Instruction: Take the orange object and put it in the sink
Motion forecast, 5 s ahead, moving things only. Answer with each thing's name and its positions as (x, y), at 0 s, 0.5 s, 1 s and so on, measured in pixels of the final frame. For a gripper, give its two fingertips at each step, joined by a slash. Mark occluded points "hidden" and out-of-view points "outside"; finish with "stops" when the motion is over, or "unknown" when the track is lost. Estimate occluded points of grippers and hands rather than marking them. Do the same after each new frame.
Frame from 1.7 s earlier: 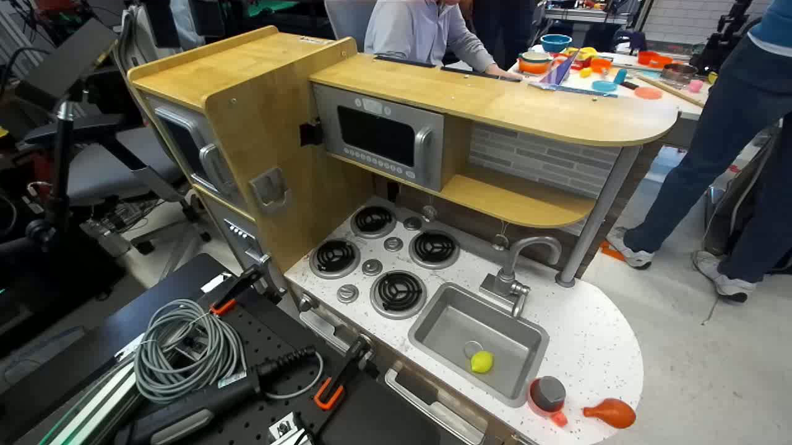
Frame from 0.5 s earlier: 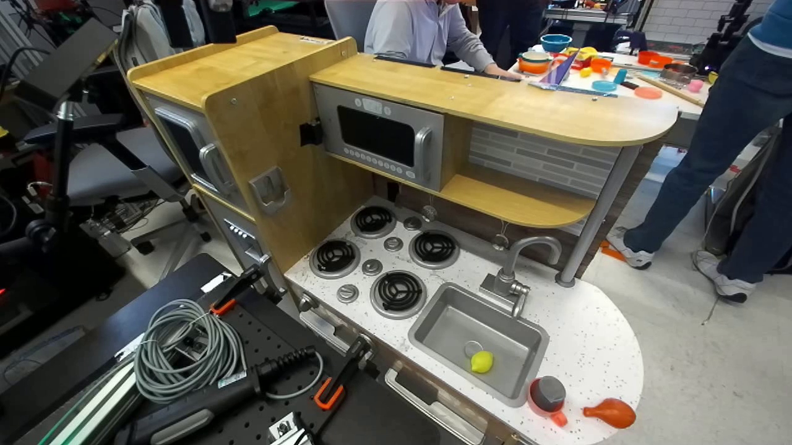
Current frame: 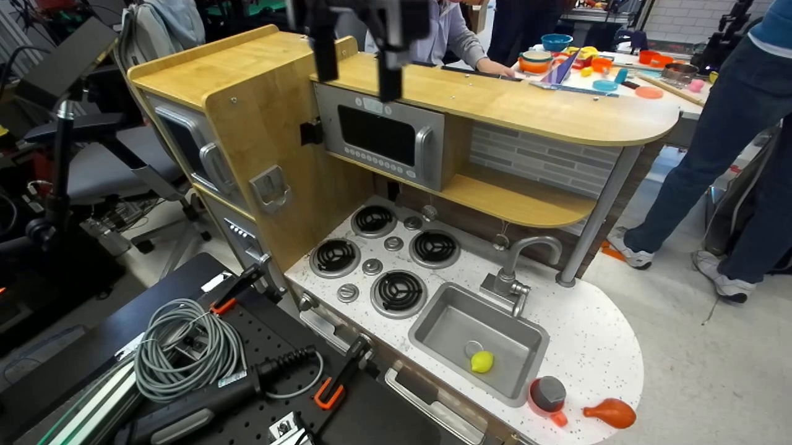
gripper: (393, 101)/(335, 84) (570, 234)/(490, 187) (669, 300)/(592, 234) (700, 344)/(642, 274) (674, 398)/(636, 330) (659, 429)/(630, 364) outside/(633, 390) outside/(630, 419) outside/(617, 395) (628, 443)/(606, 389) outside/(605, 394)

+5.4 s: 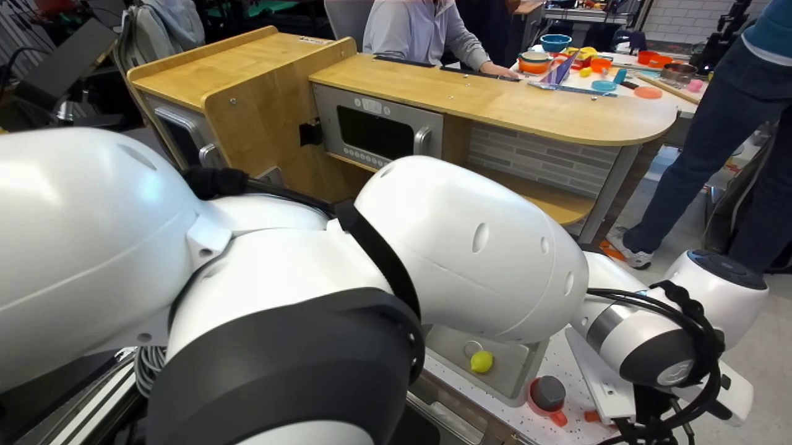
orange toy chicken drumstick: (611, 413) (616, 421) (620, 415) (621, 376) (616, 335) (583, 310) (530, 298) (464, 294) (424, 302) (429, 324) (443, 340)
gripper: outside/(603, 403) outside/(601, 413) (610, 431)/(603, 421) (608, 396)/(601, 387) (606, 344)/(599, 337) (581, 330)/(574, 323) (530, 319)/(522, 312) (459, 308)/(452, 303) (411, 312)/(404, 308) (423, 338)/(414, 336) (451, 360)/(442, 361)

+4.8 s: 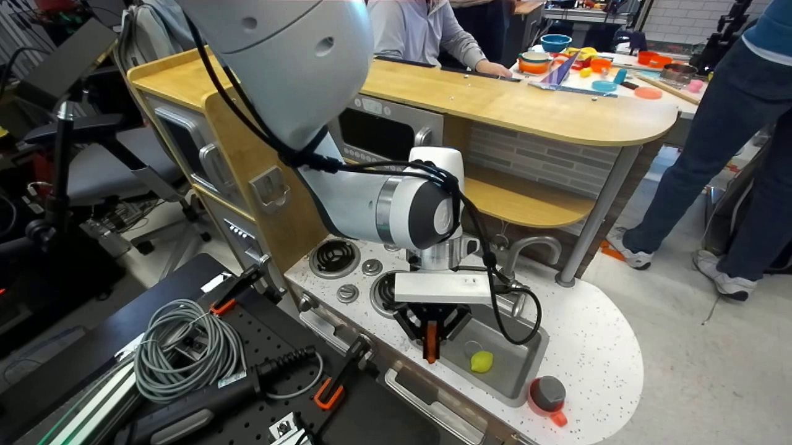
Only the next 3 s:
orange toy chicken drumstick: (432, 337) (458, 344) (463, 342) (457, 340) (450, 337) stops
gripper: (438, 356)/(428, 356) (466, 358)/(458, 360) (470, 353)/(463, 355) (461, 344)/(454, 345) (471, 343)/(446, 346) (498, 338)/(452, 327) (517, 309)/(465, 289)

